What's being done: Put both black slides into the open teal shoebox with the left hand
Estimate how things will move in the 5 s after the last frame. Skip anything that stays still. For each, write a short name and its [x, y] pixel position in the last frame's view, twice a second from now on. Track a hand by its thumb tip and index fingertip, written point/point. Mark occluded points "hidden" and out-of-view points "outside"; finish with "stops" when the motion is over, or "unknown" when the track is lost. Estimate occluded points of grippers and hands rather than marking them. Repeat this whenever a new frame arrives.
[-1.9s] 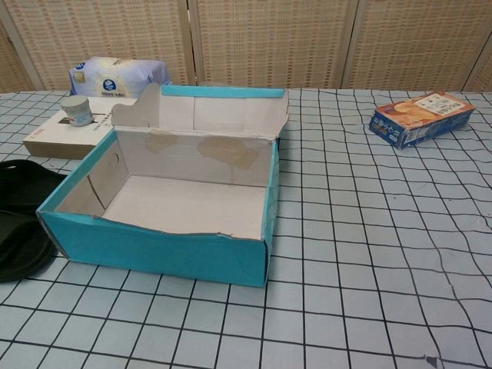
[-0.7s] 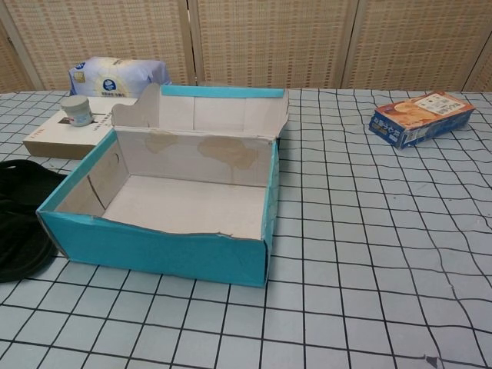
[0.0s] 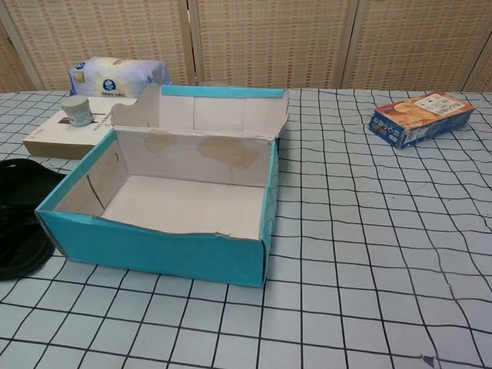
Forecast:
teal shoebox: [171, 188] [171, 188] [171, 188] [171, 188] [171, 188] [171, 188] [171, 188] [171, 188] [160, 187] [149, 184] [148, 183]
black slide sandal: [6, 244] [2, 223] [0, 204] [0, 184] [2, 159] [34, 123] [100, 84] [151, 82] [148, 123] [146, 162] [147, 176]
black slide sandal: [13, 188] [14, 184] [14, 184] [14, 184] [14, 184] [14, 184] [14, 184] [14, 184] [10, 184] [4, 183] [3, 182]
left robot hand: outside outside outside outside outside outside [90, 45]/[118, 12] [151, 58]/[182, 30] [158, 110]/[195, 85] [158, 160]/[200, 146] [159, 178]/[203, 170]

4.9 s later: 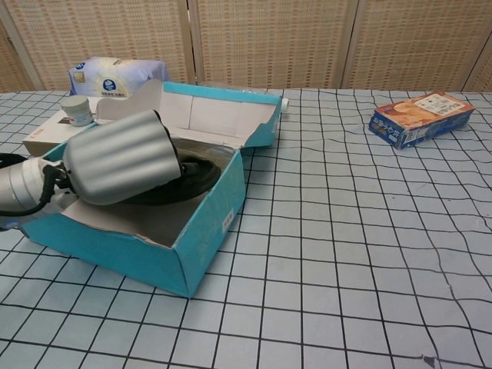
teal shoebox: [148, 184] [148, 182] [149, 180] [149, 181] [142, 182] [140, 184] [140, 184] [140, 184] [140, 184] [151, 187] [170, 193]
black slide sandal: [146, 175] [149, 180] [152, 185] [152, 189] [143, 197] [138, 201] [138, 201] [138, 201] [138, 201] [156, 202] [186, 204]
black slide sandal: [3, 182] [3, 181] [2, 181] [2, 181] [2, 181] hidden [1, 181] [1, 181] [1, 181] [6, 180] [16, 179]
left robot hand: [158, 177]/[200, 169] [165, 184]/[214, 173] [174, 182]/[228, 161] [179, 161]/[232, 110] [144, 186]/[191, 154] [150, 171]/[198, 129] [77, 148]/[111, 95] [0, 131]/[11, 76] outside [19, 214]/[58, 136] [35, 194]/[84, 119]

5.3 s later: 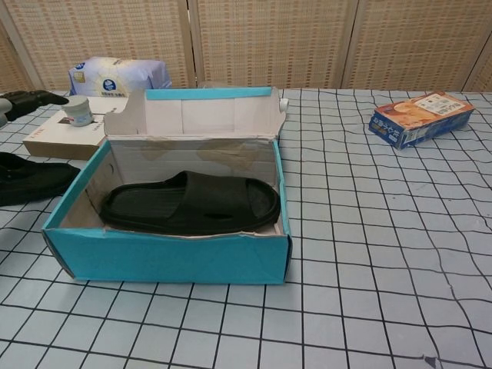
black slide sandal: [18, 179] [18, 179] [18, 179] [18, 179] [18, 179] [18, 179] [20, 177] [16, 170] [9, 138] [11, 79] [71, 105]
left robot hand: [17, 176]/[69, 101] [0, 177]/[13, 107] [0, 186]/[5, 122] outside outside outside [0, 196]/[9, 152] [0, 194]/[2, 155] outside outside [22, 134]/[62, 72]

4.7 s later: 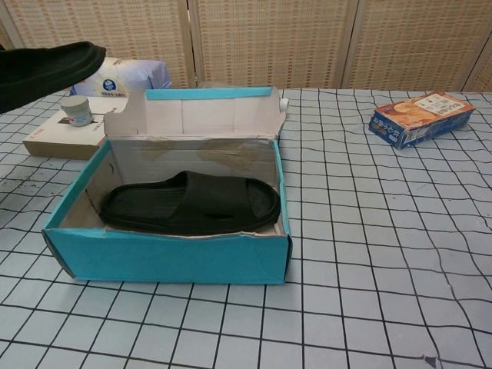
teal shoebox: [174, 193] [174, 193] [174, 193] [174, 193] [174, 194] [174, 195] [174, 196] [175, 193] [193, 190] [199, 189] [198, 189]
black slide sandal: [190, 204] [190, 204] [190, 204] [190, 204] [190, 205] [190, 205] [189, 206] [191, 204] [199, 203] stops
black slide sandal: [23, 78] [95, 118] [166, 170] [158, 185] [168, 204] [179, 221] [180, 229] [179, 219] [182, 208] [185, 208] [188, 209]
left robot hand: [0, 111]/[6, 52] [32, 145]/[91, 83] [117, 189]/[164, 137] [116, 202]/[156, 153] [128, 224]/[168, 175] [141, 246]/[179, 197] [145, 258]/[174, 214] [147, 244]/[178, 201] [143, 228]/[187, 167] [149, 192]/[196, 126] [172, 177]/[220, 118]

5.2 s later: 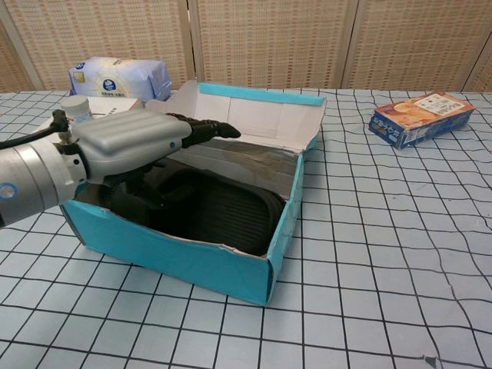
teal shoebox: [198, 189] [194, 191] [194, 191] [174, 195] [146, 208] [130, 217] [138, 226] [125, 242] [123, 247] [122, 248] [115, 245]
black slide sandal: [202, 201] [196, 204] [196, 204] [178, 205] [154, 217] [140, 227] [145, 236] [133, 248] [127, 253] [125, 254] [114, 253]
black slide sandal: [188, 209] [176, 214] [176, 214] [162, 212] [138, 233] [122, 252] [124, 262] [116, 287] [106, 295] [102, 296] [85, 283]
left robot hand: [191, 190]/[241, 135] [187, 210]/[236, 164] [187, 212]/[231, 177] [179, 197]/[207, 171] [159, 210]/[179, 189] [146, 231]/[165, 212] [144, 240]/[164, 218] [140, 262]/[158, 243] [137, 272]/[158, 257] [130, 275]/[187, 202] [114, 258]/[177, 180]

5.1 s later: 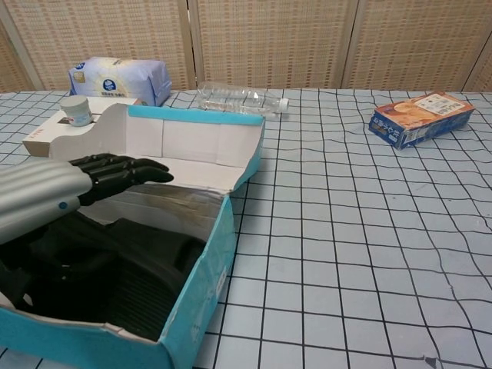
teal shoebox: [113, 244] [110, 243] [110, 243] [110, 243] [110, 243] [103, 248] [87, 261] [81, 268] [74, 277] stops
black slide sandal: [111, 253] [108, 251] [108, 251] [108, 251] [107, 251] [100, 257] [78, 276] [69, 286] [62, 298] stops
black slide sandal: [81, 281] [76, 284] [75, 281] [74, 279] [73, 280] [62, 294] [35, 322] [26, 331] [18, 342] stops
left robot hand: [110, 254]/[174, 178] [100, 278]/[168, 209] [75, 254]/[147, 186] [31, 244]/[100, 191] [6, 252]/[73, 213] [0, 267]/[59, 230] [0, 290]/[37, 260] [0, 300]/[33, 276] [0, 289]/[33, 259] [0, 234]/[42, 182] outside

